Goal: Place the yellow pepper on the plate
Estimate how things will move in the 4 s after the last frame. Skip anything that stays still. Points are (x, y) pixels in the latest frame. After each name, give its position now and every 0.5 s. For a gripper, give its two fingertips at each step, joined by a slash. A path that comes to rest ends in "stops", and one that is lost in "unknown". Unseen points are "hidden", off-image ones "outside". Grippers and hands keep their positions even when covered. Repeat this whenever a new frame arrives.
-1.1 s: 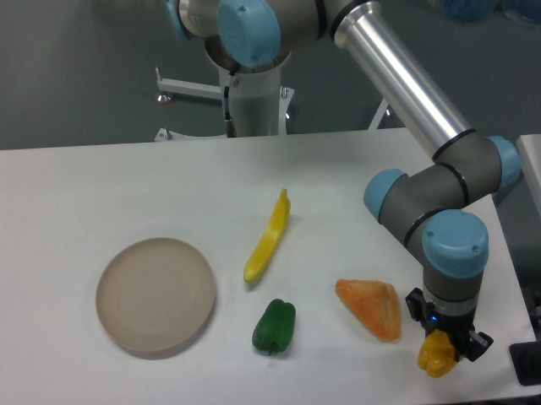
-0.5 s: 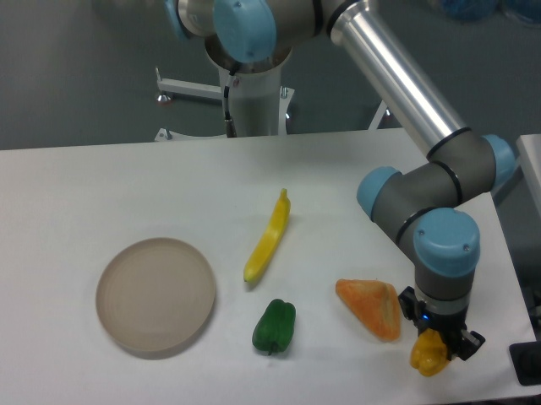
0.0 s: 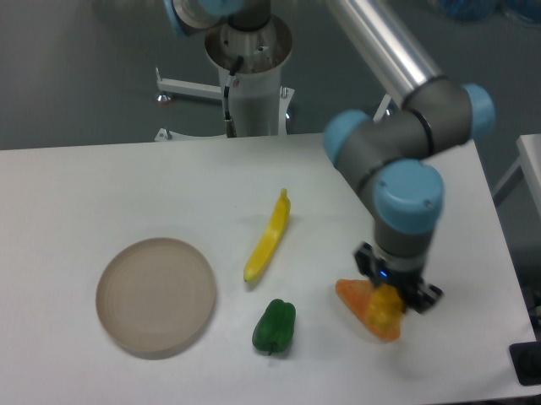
yellow pepper: (385, 306) (285, 275) (207, 270) (161, 276) (149, 279) stops
gripper: (412, 311)/(385, 292) (300, 255)/(274, 241) (210, 265)/(184, 254) (169, 272)/(145, 261) (162, 277)/(138, 266) (167, 280)/(130, 263) (204, 283)/(163, 263) (305, 285)/(263, 260) (368, 286)/(325, 260)

